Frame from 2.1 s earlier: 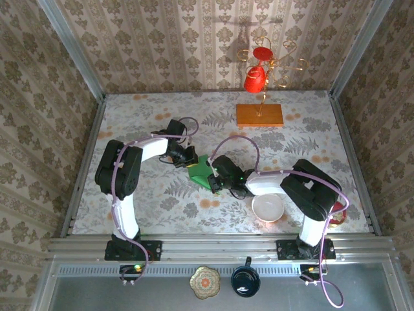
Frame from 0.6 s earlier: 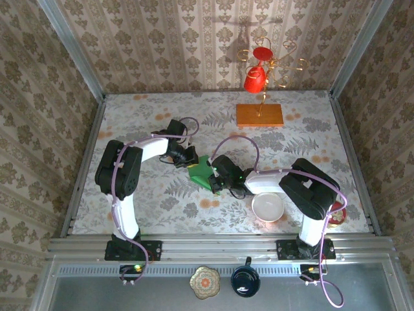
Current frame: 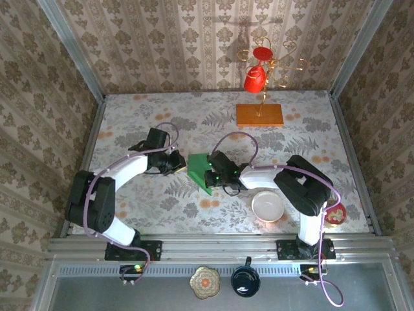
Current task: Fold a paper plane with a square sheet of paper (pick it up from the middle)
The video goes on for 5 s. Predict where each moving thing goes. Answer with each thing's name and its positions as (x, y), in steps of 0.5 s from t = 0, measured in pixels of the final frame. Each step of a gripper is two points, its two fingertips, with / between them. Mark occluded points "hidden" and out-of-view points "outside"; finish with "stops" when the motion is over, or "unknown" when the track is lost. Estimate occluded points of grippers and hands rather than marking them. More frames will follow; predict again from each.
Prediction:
robot's left gripper: (184, 167)/(186, 166) (198, 176)/(199, 174) (200, 179)/(201, 178) (199, 179)/(199, 178) (197, 180)/(198, 180) (197, 182)/(197, 181) (198, 180)/(198, 180) stops
robot's right gripper: (208, 178)/(208, 178) (207, 178)/(208, 178) (207, 178)/(208, 178) (207, 178)/(208, 178) (207, 178)/(208, 178) (206, 179)/(209, 179) (211, 176)/(218, 176) (208, 185)/(209, 185) (204, 184)/(205, 184) stops

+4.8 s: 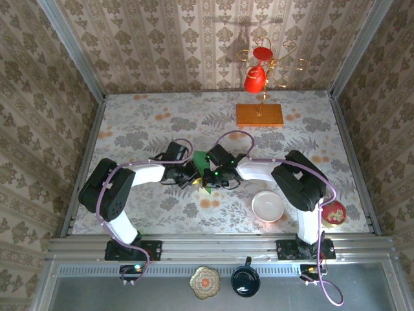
robot's left gripper: (199, 178)/(200, 178) (199, 179)/(199, 178) (199, 179)/(200, 178) (199, 179)/(200, 178) (199, 179)/(200, 178) (200, 178)/(200, 178) (200, 178)/(200, 177) (203, 171)/(203, 171) (197, 169)/(197, 169) stops
robot's right gripper: (205, 184)/(205, 184) (210, 190)/(210, 190) (214, 193)/(214, 193) (205, 188)/(206, 188) (213, 196)/(214, 196) (204, 181)/(204, 181) (208, 185)/(208, 185) (208, 185)/(208, 185) (208, 186)/(208, 186) (208, 186)/(208, 186) (201, 177)/(201, 177)

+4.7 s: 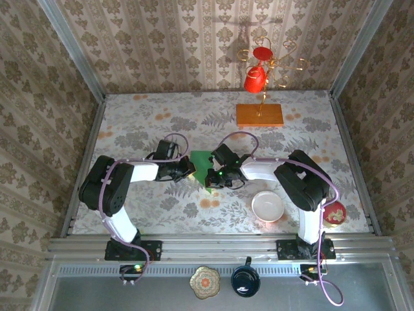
robot's left gripper: (194, 171)/(195, 170) (194, 170)/(195, 170) (194, 171)/(194, 170) (194, 170)/(195, 170) (194, 169)/(194, 169) (187, 166)/(187, 166) (181, 161)/(185, 159) (186, 173)/(192, 168) (190, 173)/(193, 170) (189, 172)/(194, 168) (191, 171)/(195, 167)
robot's right gripper: (207, 185)/(208, 185) (198, 176)/(199, 176) (203, 182)/(203, 182) (215, 192)/(215, 192) (204, 181)/(205, 181) (207, 181)/(207, 181) (204, 175)/(209, 175) (207, 173)/(211, 174) stops

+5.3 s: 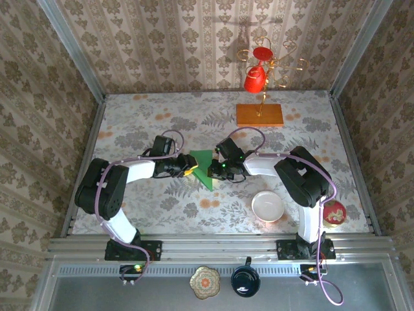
robot's left gripper: (193, 169)/(197, 165) (195, 169)/(199, 166) (197, 169)/(200, 167) (198, 168)/(198, 167) (198, 161)/(198, 161) (197, 162)/(198, 162) (197, 163)/(198, 162) (194, 163)/(196, 161) (192, 167)/(198, 161) (195, 164)/(198, 161) (196, 162)/(197, 161)
robot's right gripper: (210, 174)/(212, 174) (210, 173)/(212, 174) (210, 171)/(213, 172) (211, 166)/(216, 167) (208, 174)/(215, 171) (204, 173)/(210, 170) (205, 172)/(210, 169) (208, 172)/(211, 171) (209, 174)/(212, 173) (209, 174)/(211, 173) (207, 173)/(213, 169)

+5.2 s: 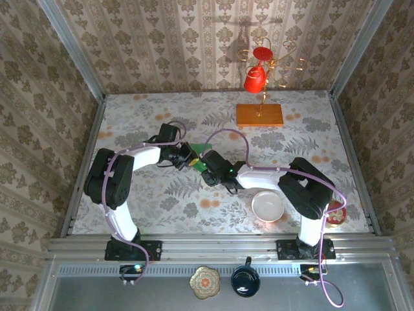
robot's left gripper: (197, 160)/(198, 159) (198, 160)/(199, 159) (198, 160)/(199, 159) (188, 159)/(193, 153) (177, 163)/(182, 156) (194, 169)/(198, 164) (198, 167)/(204, 163) (197, 171)/(204, 167) (196, 172)/(205, 166) (197, 169)/(205, 164) (205, 162)/(208, 160)
robot's right gripper: (208, 173)/(215, 169) (207, 172)/(214, 168) (209, 172)/(214, 169) (210, 173)/(212, 172) (209, 175)/(210, 174) stops

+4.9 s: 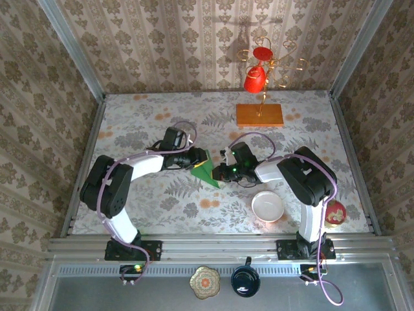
robot's right gripper: (212, 175)/(213, 175) (212, 175)/(213, 175) (211, 175)/(213, 175) (215, 176)/(220, 178) (218, 176)/(220, 177) (211, 179)/(213, 179) (211, 181)/(213, 181) (211, 181)/(213, 182) (212, 183)/(213, 183) (215, 184)/(217, 184) (216, 184)/(217, 184)

